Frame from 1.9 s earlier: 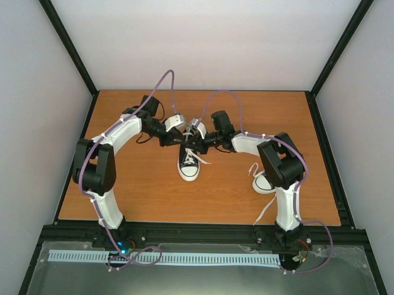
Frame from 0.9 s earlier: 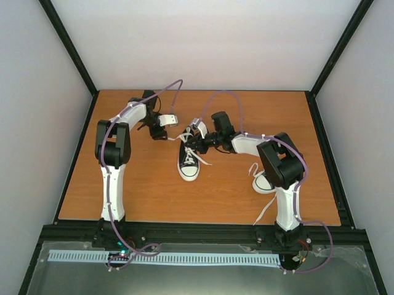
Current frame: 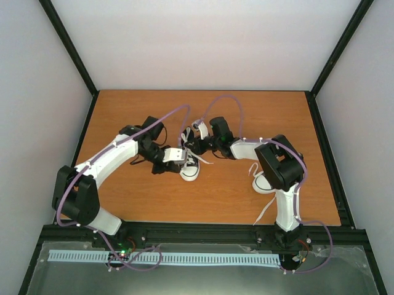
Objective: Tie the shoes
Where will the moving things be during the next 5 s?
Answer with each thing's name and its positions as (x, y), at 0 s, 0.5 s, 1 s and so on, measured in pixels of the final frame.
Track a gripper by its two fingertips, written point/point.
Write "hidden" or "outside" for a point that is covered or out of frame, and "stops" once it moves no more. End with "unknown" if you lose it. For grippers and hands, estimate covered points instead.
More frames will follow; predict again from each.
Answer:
robot's left gripper: (179, 171)/(179, 171) (190, 165)/(190, 165) (190, 162)/(190, 162) (190, 161)/(190, 161) (195, 149)/(195, 149) (199, 143)/(199, 143) (202, 149)/(203, 151) (193, 149)/(190, 166) (189, 137)/(184, 158) (193, 141)/(187, 155) (191, 146)/(188, 154)
robot's right gripper: (185, 145)/(185, 145) (184, 146)/(190, 142) (193, 144)/(200, 140) (190, 147)/(193, 146) stops

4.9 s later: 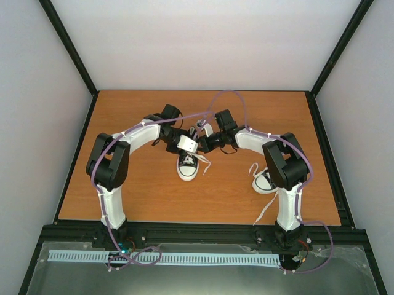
robot's left gripper: (192, 145)/(188, 155) (193, 141)/(192, 148) (192, 143)/(191, 149) (193, 142)/(191, 150) (193, 144)/(190, 154) (193, 144)/(191, 150) stops

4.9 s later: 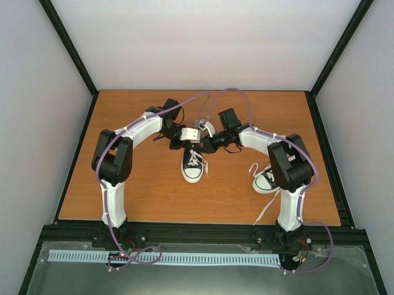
robot's right gripper: (193, 149)/(195, 148) (202, 141)/(203, 139) (194, 149)/(195, 148) (192, 150)/(194, 149) (194, 149)/(195, 149) (196, 148)/(197, 147) (195, 148)/(197, 147) (195, 149)/(197, 148) (196, 146)/(198, 144) (193, 150)/(194, 149) (192, 150)/(193, 149)

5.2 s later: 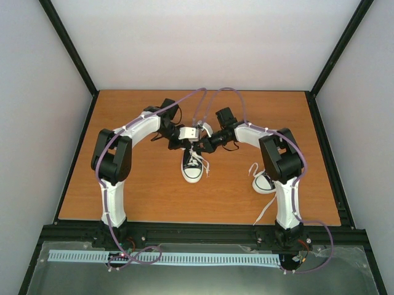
robot's left gripper: (191, 148)/(191, 148) (192, 146)/(191, 151) (191, 144)/(190, 149) (189, 129)/(191, 134) (189, 142)/(192, 145) (191, 145)/(194, 149) (193, 148)/(194, 148) (192, 148)/(192, 148) (190, 149)/(190, 149) stops

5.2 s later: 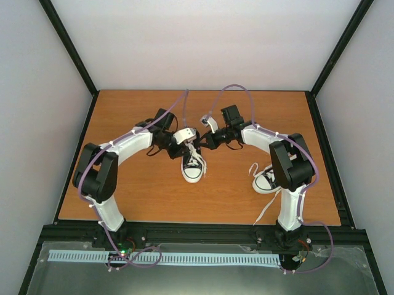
robot's left gripper: (187, 151)/(189, 154) (175, 133)/(178, 143) (178, 137)/(180, 151) (180, 139)/(183, 152) (181, 136)/(183, 148) (185, 141)/(185, 142) (182, 145)/(182, 145) (177, 151)/(177, 151) (173, 154)/(173, 154) (171, 151)/(171, 152) (174, 137)/(176, 149)
robot's right gripper: (197, 144)/(197, 143) (193, 142)/(195, 140) (191, 147)/(193, 145) (192, 148)/(193, 147) (192, 147)/(193, 147) (193, 144)/(193, 144) (198, 143)/(199, 142) (202, 143)/(202, 143) (206, 148)/(207, 148) (208, 151)/(208, 151) (202, 140)/(203, 140)

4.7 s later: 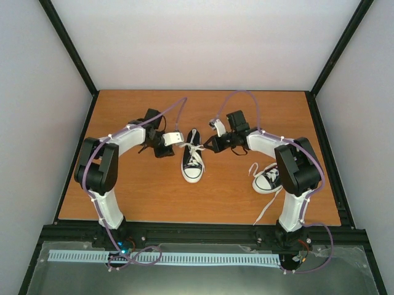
robot's left gripper: (171, 147)/(173, 155) (186, 131)/(191, 143) (194, 137)/(199, 146) (194, 146)/(196, 150) (193, 149)/(194, 150) (193, 149)/(193, 150) (188, 138)/(191, 153) (177, 149)/(178, 166) (182, 154)/(183, 158) (174, 151)/(174, 151) (170, 152)/(170, 152)
robot's right gripper: (204, 146)/(205, 146) (201, 140)/(202, 140) (201, 139)/(201, 139) (201, 139)/(202, 139) (204, 139)/(204, 138) (208, 142)/(208, 142) (206, 145)/(206, 145) (206, 145)/(206, 145) (206, 145)/(206, 145) (207, 145)/(208, 145) (211, 152)/(211, 152)

